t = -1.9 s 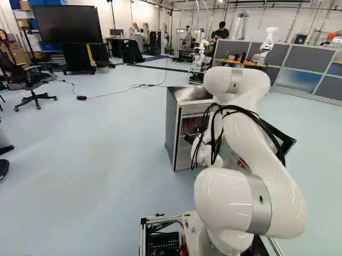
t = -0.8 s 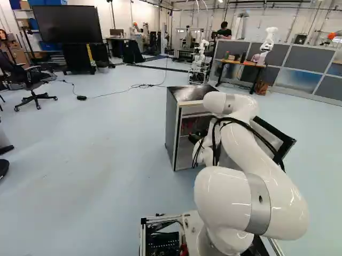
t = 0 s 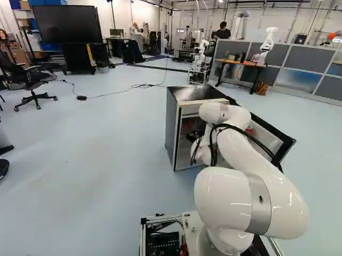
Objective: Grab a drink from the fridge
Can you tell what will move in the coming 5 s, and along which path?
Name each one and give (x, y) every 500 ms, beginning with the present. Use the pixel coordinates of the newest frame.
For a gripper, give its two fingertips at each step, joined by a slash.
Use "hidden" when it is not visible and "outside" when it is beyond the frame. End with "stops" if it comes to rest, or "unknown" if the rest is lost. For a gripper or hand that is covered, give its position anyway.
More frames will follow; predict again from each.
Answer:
robot's right gripper: (188, 132)/(202, 132) (187, 130)/(201, 130) (187, 127)/(201, 127) (187, 125)/(200, 124) (184, 125)/(197, 123) (184, 124)/(197, 122) (185, 124)/(199, 122) (188, 122)/(194, 122) stops

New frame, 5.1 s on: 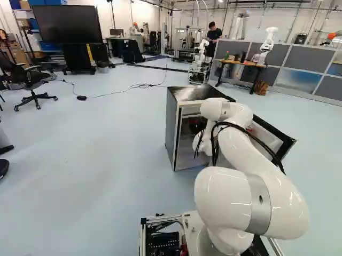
red soda can: (193, 126) (194, 128) (194, 130) (196, 132) (197, 132) (199, 132) (200, 130) (201, 126) (202, 123) (203, 118) (204, 113)
robot's right gripper: (190, 122)/(194, 121) (191, 125)/(195, 125) (192, 128)/(196, 128) (193, 129)/(197, 129) (195, 130)/(199, 130) (197, 130)/(202, 130) (198, 127)/(203, 127) (198, 123)/(204, 123) (199, 118)/(205, 119) (201, 115)/(206, 115) (202, 110)/(207, 110)

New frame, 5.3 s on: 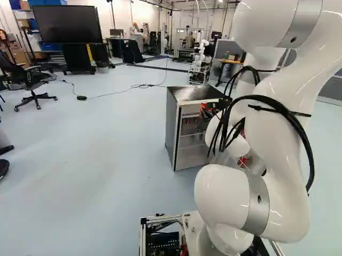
red soda can: (205, 110) (206, 103) (206, 98) (205, 94) (203, 93) (200, 93) (196, 92) (193, 92) stops
robot's right gripper: (202, 107)/(208, 107) (203, 101)/(209, 101) (203, 95)/(209, 95) (203, 89)/(209, 88) (201, 90)/(206, 89) (198, 90)/(203, 90) (194, 88)/(199, 87) (190, 88)/(195, 87) (190, 88)/(195, 88) (185, 90)/(201, 88) (185, 92)/(202, 89)

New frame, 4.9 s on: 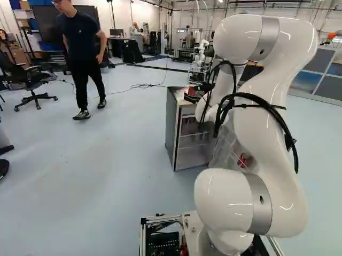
robot's right gripper: (185, 92)/(202, 89) (186, 91)/(204, 88) (193, 89)/(213, 87) (203, 86)/(224, 84) (214, 86)/(235, 85) (224, 89)/(247, 89) (234, 93)/(258, 95) (244, 97)/(268, 100) (251, 100)/(276, 104) (256, 102)/(281, 108) (258, 108)/(282, 115)

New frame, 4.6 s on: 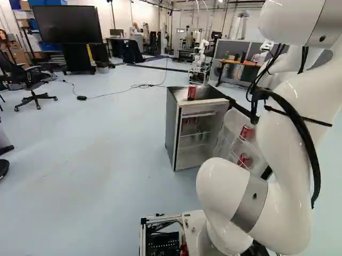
mini fridge door: (248, 148) (248, 148) (248, 148) (248, 148) (248, 148) (246, 149) (239, 149) (231, 150) (223, 150) (216, 149) (211, 149)
robot's right gripper: (257, 103)/(282, 109) (258, 109)/(282, 117) (261, 109)/(285, 117) (262, 115)/(285, 123) (259, 121)/(282, 130) (257, 126)/(280, 135) (254, 129)/(278, 139) (250, 132)/(275, 141) (246, 134)/(272, 143) (242, 137)/(268, 144) (237, 138)/(263, 143)

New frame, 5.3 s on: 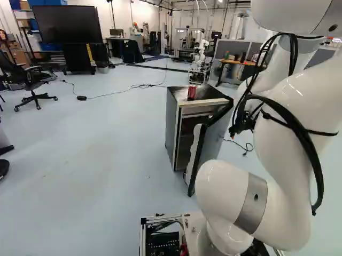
mini fridge door: (209, 148) (207, 147) (206, 147) (206, 147) (206, 147) (205, 145) (205, 144) (205, 143) (204, 142) stops
robot's right gripper: (233, 138)/(259, 141) (226, 137)/(250, 136) (217, 136)/(240, 133) (208, 134)/(229, 129) (201, 132)/(221, 126) (199, 131)/(219, 124) (198, 129)/(217, 122) (197, 126)/(215, 119) (196, 124)/(214, 117) (195, 121)/(212, 115) (194, 120)/(211, 113)

